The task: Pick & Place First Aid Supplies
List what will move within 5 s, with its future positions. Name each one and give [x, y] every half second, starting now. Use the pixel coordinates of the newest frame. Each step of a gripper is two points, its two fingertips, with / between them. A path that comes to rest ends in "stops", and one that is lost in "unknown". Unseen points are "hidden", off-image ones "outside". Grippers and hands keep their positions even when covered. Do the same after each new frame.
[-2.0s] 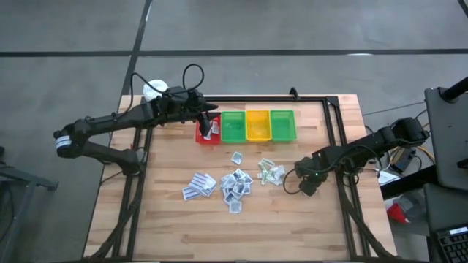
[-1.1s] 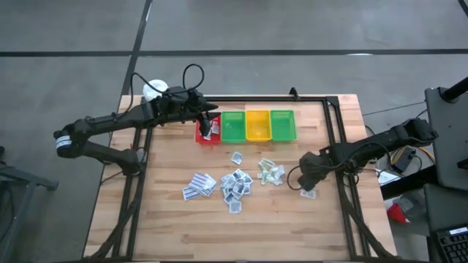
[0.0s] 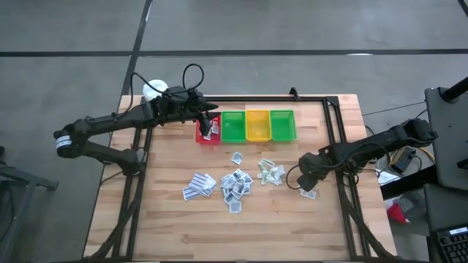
small white packet with red label: [303, 189] hidden hidden hidden hidden [304, 187] [304, 186] [303, 186] [302, 185] [298, 181] [286, 171]
robot's right gripper: [308, 184]/[312, 181] [308, 184]/[312, 181] [313, 181]/[313, 181] [311, 180]/[312, 180] [306, 179]/[310, 176] [303, 178]/[308, 175] [301, 182]/[306, 180] [302, 183]/[307, 182] [303, 186]/[308, 184] [304, 184]/[305, 184] [295, 171]/[295, 171]

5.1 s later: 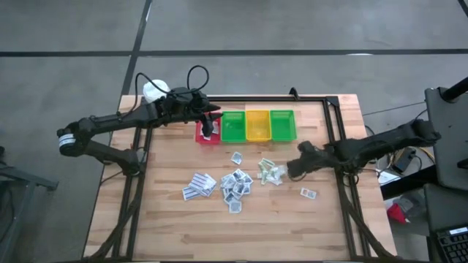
small white packet with red label: [284, 169] [284, 150] [270, 142] [258, 134] hidden hidden hidden hidden hidden hidden hidden
robot's left gripper: [220, 108]/[223, 114] [224, 113]/[225, 119] [225, 114]/[227, 119] [227, 113]/[228, 118] [226, 113]/[228, 118] [222, 113]/[225, 116] [226, 115]/[229, 118] [228, 116]/[232, 118] [232, 117]/[235, 119] stops
robot's right gripper: [291, 167]/[291, 167] [281, 155]/[281, 155] [276, 147]/[276, 147] [252, 133]/[252, 133] [237, 122]/[237, 122] [236, 118]/[236, 118] [234, 121]/[234, 121] stops

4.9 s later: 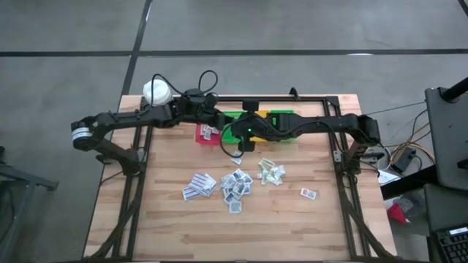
robot's left gripper: [234, 119]/[234, 119] [234, 118]/[234, 118] [224, 113]/[224, 113] [208, 117]/[208, 117] [208, 129]/[208, 129] [211, 130]/[211, 130] [209, 127]/[215, 129] [206, 109]/[212, 111] [209, 103]/[214, 107] [215, 103]/[219, 109] [219, 109]/[222, 115]
robot's right gripper: [236, 122]/[236, 122] [237, 124]/[237, 124] [251, 132]/[251, 132] [259, 134]/[259, 134] [273, 129]/[273, 129] [282, 129]/[282, 129] [285, 133]/[285, 133] [289, 144]/[289, 144] [304, 167]/[304, 167] [308, 180]/[309, 178] [312, 191]/[314, 186]

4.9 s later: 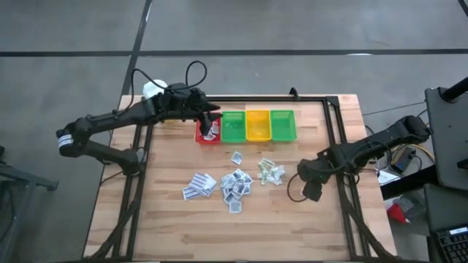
small white packet with red label: [308, 194] [308, 194] [308, 194] [308, 194] hidden hidden hidden hidden [268, 154] [255, 146] [242, 137]
robot's left gripper: [220, 108]/[222, 115] [218, 108]/[220, 114] [218, 110]/[220, 117] [218, 111]/[221, 117] [219, 109]/[221, 116] [219, 109]/[221, 116] [219, 109]/[221, 116] [222, 118]/[223, 124] [230, 125]/[230, 132] stops
robot's right gripper: [310, 190]/[313, 185] [312, 196]/[314, 191] [311, 197]/[313, 193] [313, 196]/[315, 193] [314, 193]/[315, 192] [314, 192]/[314, 192] [314, 189]/[314, 189] [290, 182]/[290, 182] [270, 153]/[270, 153] [253, 132]/[253, 132] [241, 128]/[241, 128]

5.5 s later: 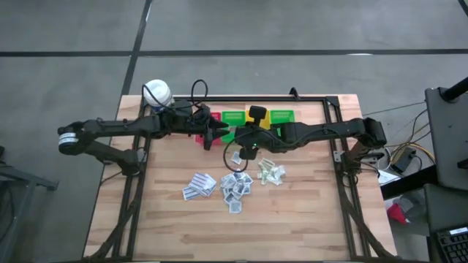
small white packet with red label: [229, 129] [229, 127] [230, 126] [230, 126] [226, 123] [215, 122] hidden hidden hidden hidden [208, 123]
robot's left gripper: [228, 125]/[229, 131] [230, 125]/[232, 130] [232, 126]/[232, 126] [232, 126]/[232, 126] [230, 122]/[230, 122] [210, 122]/[210, 122] [210, 129]/[210, 129] [211, 129]/[212, 130] [206, 126]/[211, 128] [207, 124]/[213, 127] [203, 124]/[206, 130]
robot's right gripper: [239, 126]/[239, 126] [239, 126]/[239, 126] [237, 128]/[237, 128] [239, 129]/[239, 129] [242, 131]/[243, 126] [255, 135]/[256, 129] [256, 134]/[256, 130] [256, 134]/[256, 130] [261, 135]/[262, 131] stops

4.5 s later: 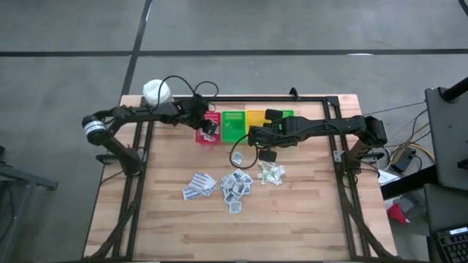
robot's left gripper: [207, 124]/[213, 127] [203, 124]/[206, 130] [206, 129]/[208, 135] [211, 126]/[213, 132] [210, 122]/[212, 128] [207, 123]/[208, 129] stops
robot's right gripper: [263, 135]/[264, 132] [263, 135]/[263, 132] [263, 135]/[263, 132] [267, 140]/[267, 137] [275, 171]/[274, 168] [270, 169]/[269, 166] [270, 168]/[269, 166] [270, 167]/[270, 164] [271, 164]/[271, 162] [271, 165]/[272, 163] [273, 158]/[273, 158]

